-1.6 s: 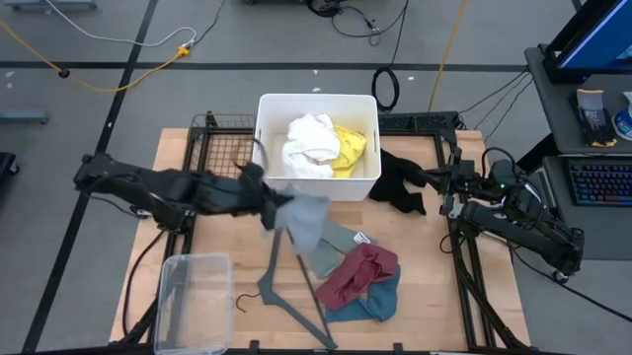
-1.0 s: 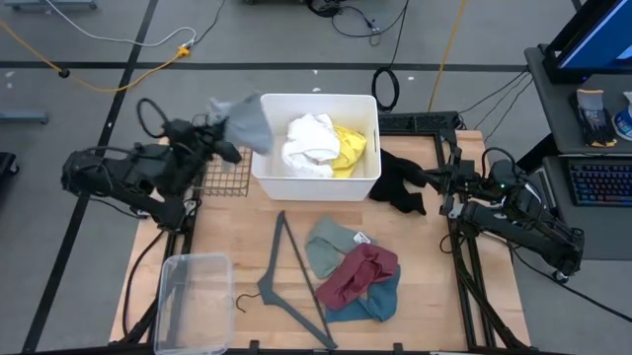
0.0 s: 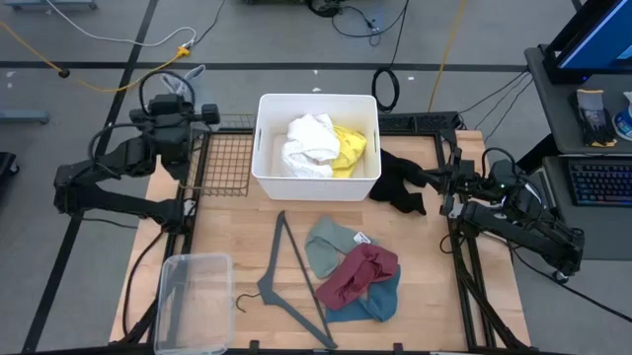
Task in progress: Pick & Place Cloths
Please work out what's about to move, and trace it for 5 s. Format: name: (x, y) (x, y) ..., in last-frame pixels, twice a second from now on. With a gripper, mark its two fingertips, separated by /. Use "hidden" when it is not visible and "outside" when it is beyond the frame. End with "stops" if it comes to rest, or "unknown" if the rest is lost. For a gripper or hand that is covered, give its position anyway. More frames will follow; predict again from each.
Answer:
light grey cloth: (188, 99) (204, 137) (217, 164) (219, 165) (220, 161) (223, 160) (224, 164) stops
robot's left gripper: (179, 87)/(179, 87) (197, 110)/(197, 110) (210, 131)/(210, 131) (208, 135)/(208, 135) (206, 129)/(206, 129) (210, 134)/(211, 134) (217, 147)/(223, 146) (207, 146)/(223, 146) (211, 140)/(227, 141) (236, 142)/(247, 150) (255, 156)/(261, 162)
robot's right gripper: (417, 173)/(417, 173) (417, 173)/(417, 173) (417, 173)/(417, 173) (417, 175)/(417, 174) (417, 175)/(417, 174) (417, 175)/(417, 174) (417, 175)/(417, 174) (417, 175)/(417, 174) (417, 175)/(417, 174) (416, 174)/(417, 174) (406, 181)/(406, 180)

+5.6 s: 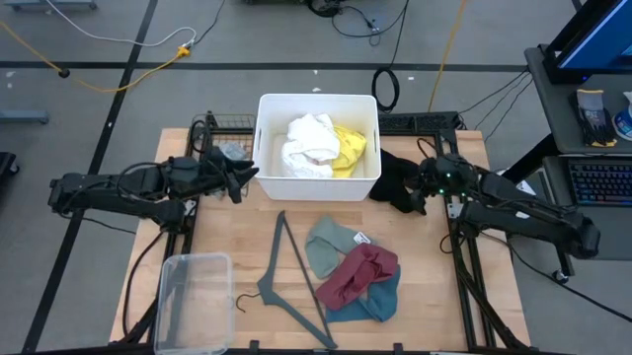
large black cloth: (395, 177) (395, 177) (395, 177) (394, 177) (393, 177) (393, 176) (395, 173) (400, 157) (407, 145) (415, 168) (414, 201)
small black sock: (405, 197) (405, 197) (405, 197) (405, 197) (405, 197) (405, 197) (405, 196) (408, 185) (411, 177) (417, 195) (423, 221)
robot's right gripper: (403, 183)/(404, 183) (396, 178)/(403, 169) (390, 179)/(400, 166) (385, 182)/(395, 168) (385, 183)/(395, 172) (390, 183)/(393, 181) (396, 172)/(396, 172) (406, 160)/(406, 160) (420, 140)/(420, 140) (425, 172)/(425, 172) (425, 197)/(425, 197)

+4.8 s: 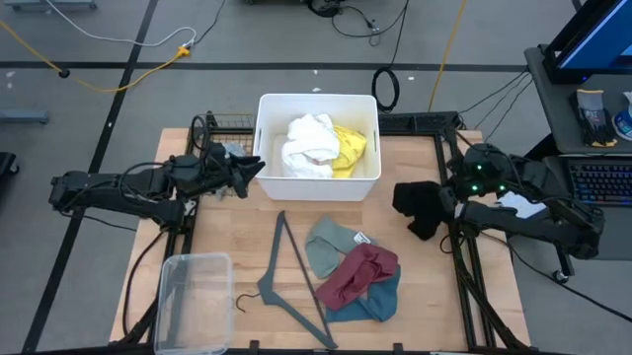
large black cloth: (418, 200) (410, 203) (402, 205) (397, 207) stops
robot's right gripper: (429, 194)/(430, 194) (415, 201)/(415, 201) (405, 199)/(408, 198) (401, 201)/(404, 197) (411, 211)/(416, 208) (411, 210)/(417, 207) (429, 198)/(436, 194) (418, 202)/(425, 198) (415, 209)/(423, 206) (418, 211)/(422, 209) (415, 208)/(417, 207)

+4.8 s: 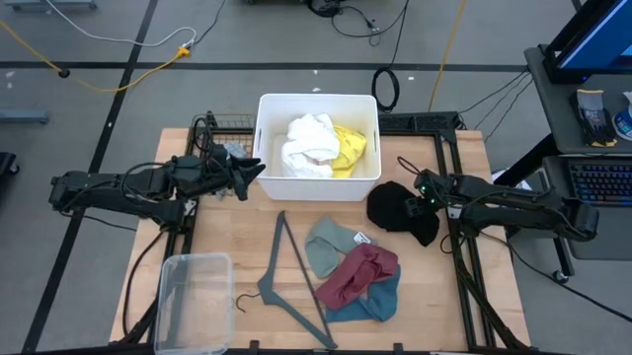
large black cloth: (396, 206) (391, 207) (386, 202) (393, 175) (382, 179) (345, 198) (346, 204) (361, 207) (365, 204) stops
robot's left gripper: (261, 159)/(266, 165) (261, 159)/(266, 165) (262, 159)/(266, 164) (264, 157)/(267, 162) (287, 161)/(288, 167) (311, 167)/(311, 180) (345, 182)/(347, 203) (360, 194)/(362, 215) (366, 192)/(370, 210) (369, 182)/(374, 198) (371, 188)/(371, 188)
robot's right gripper: (415, 209)/(419, 208) (410, 204)/(410, 203) (400, 181)/(400, 181) (398, 155)/(398, 155) (392, 155)/(392, 155) (364, 176)/(364, 176) (358, 182)/(358, 182) (358, 182)/(358, 182) (358, 182)/(358, 182) (358, 181)/(358, 181) (362, 190)/(361, 189)

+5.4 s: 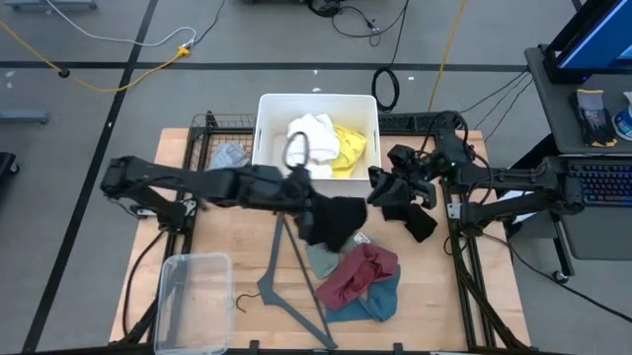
large black cloth: (334, 219) (291, 183) (249, 148) (215, 125) (216, 151) (226, 159) (227, 160) (227, 159) (223, 157) stops
robot's left gripper: (338, 203)/(338, 203) (276, 156)/(276, 156) (217, 104)/(217, 104) (196, 109)/(196, 109) (205, 126)/(205, 126) (218, 138)/(218, 138) (218, 144)/(228, 145) (218, 146)/(236, 147) (219, 139)/(232, 139) (243, 126)/(249, 131) (252, 136)/(254, 145)
robot's right gripper: (374, 203)/(369, 201) (373, 202)/(368, 199) (360, 173)/(357, 170) (359, 169)/(356, 166) (358, 166)/(355, 162) (358, 166)/(355, 163) (358, 168)/(356, 165) (368, 169)/(365, 165) (373, 197)/(371, 192) (380, 240)/(377, 234) (390, 256)/(388, 251)

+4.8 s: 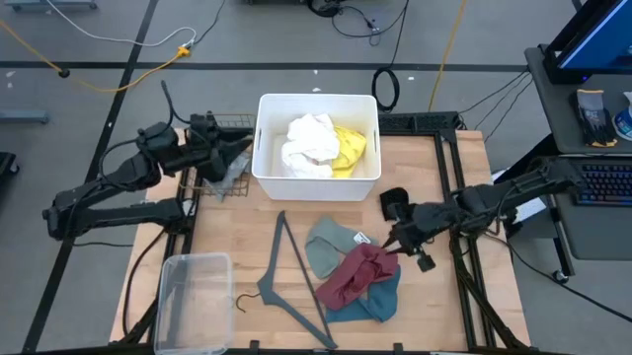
maroon cloth: (357, 275) (357, 275) (357, 275) (357, 275) (356, 275) (353, 276) (351, 271) (355, 252) (351, 237) (342, 225) (341, 219)
robot's left gripper: (250, 131)/(252, 139) (254, 141)/(255, 150) (255, 149)/(257, 158) (265, 157)/(269, 167) (267, 156)/(271, 166) (267, 154)/(271, 166) (267, 154)/(271, 167) (271, 165)/(271, 180) (283, 179)/(280, 196) (315, 193)/(312, 216) (339, 198)/(339, 226)
robot's right gripper: (386, 254)/(383, 249) (392, 261)/(389, 255) (395, 268)/(386, 251) (395, 271)/(385, 253) (386, 265)/(379, 246) (378, 263)/(378, 246) (377, 252)/(378, 248) (370, 243)/(370, 243) (359, 216)/(359, 216) (349, 213)/(349, 213) (350, 207)/(350, 207)

